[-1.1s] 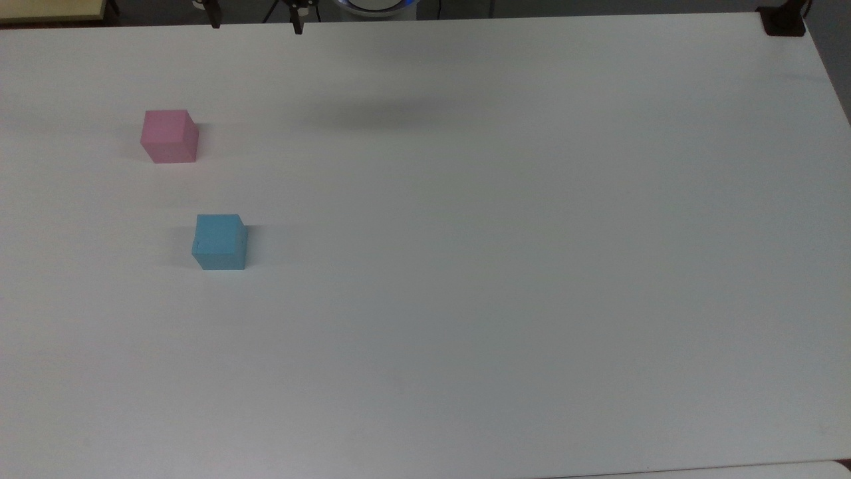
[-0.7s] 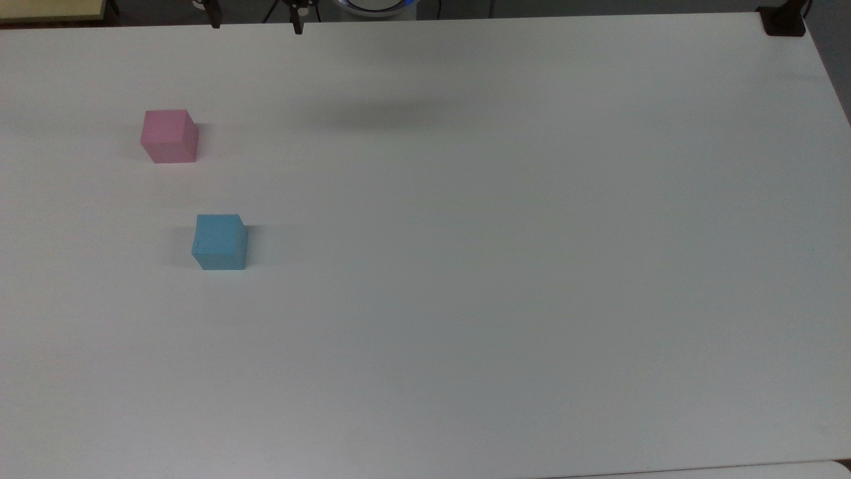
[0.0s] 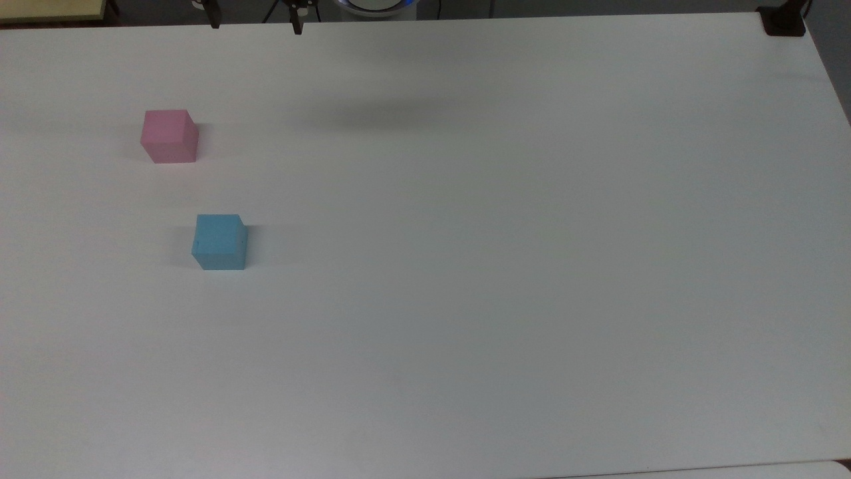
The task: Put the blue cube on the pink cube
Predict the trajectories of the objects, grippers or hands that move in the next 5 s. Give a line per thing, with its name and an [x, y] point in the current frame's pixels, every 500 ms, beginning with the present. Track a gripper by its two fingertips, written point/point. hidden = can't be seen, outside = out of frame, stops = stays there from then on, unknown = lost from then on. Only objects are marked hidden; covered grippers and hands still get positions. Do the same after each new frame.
blue cube: [219, 242] [219, 242] [219, 242] [219, 242] [219, 242] [218, 242] [206, 234] [174, 186] [152, 97] [160, 96] [153, 104]
gripper: [220, 23]/[295, 29] [208, 22]/[283, 27] [160, 60]/[236, 55] [153, 149]/[223, 150] [176, 212]/[239, 220] [181, 223]/[241, 231] [193, 233]/[229, 240] [150, 167]/[189, 177] [130, 86]/[171, 93] [140, 89]/[178, 92] [131, 95]/[168, 99]

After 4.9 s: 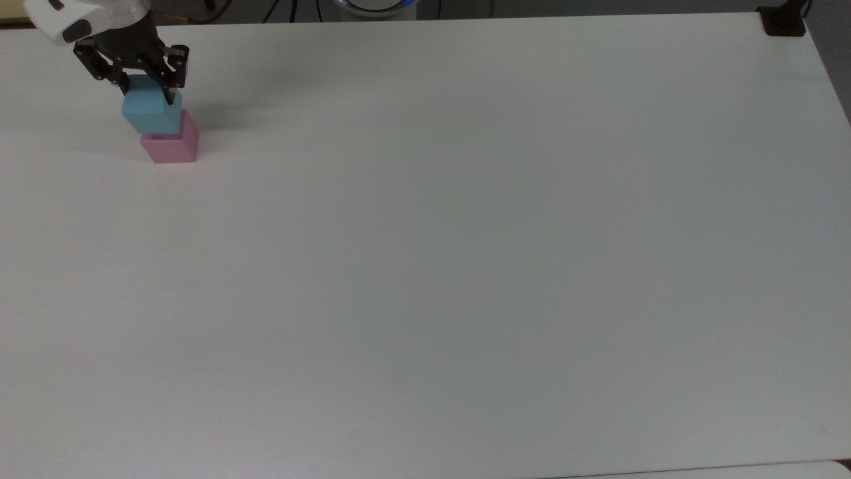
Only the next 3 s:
gripper: [132, 95]/[169, 99] [135, 95]/[172, 99] [128, 101]/[168, 106] [105, 88]/[166, 97] [111, 5]/[178, 17] [192, 5]/[262, 17] unknown

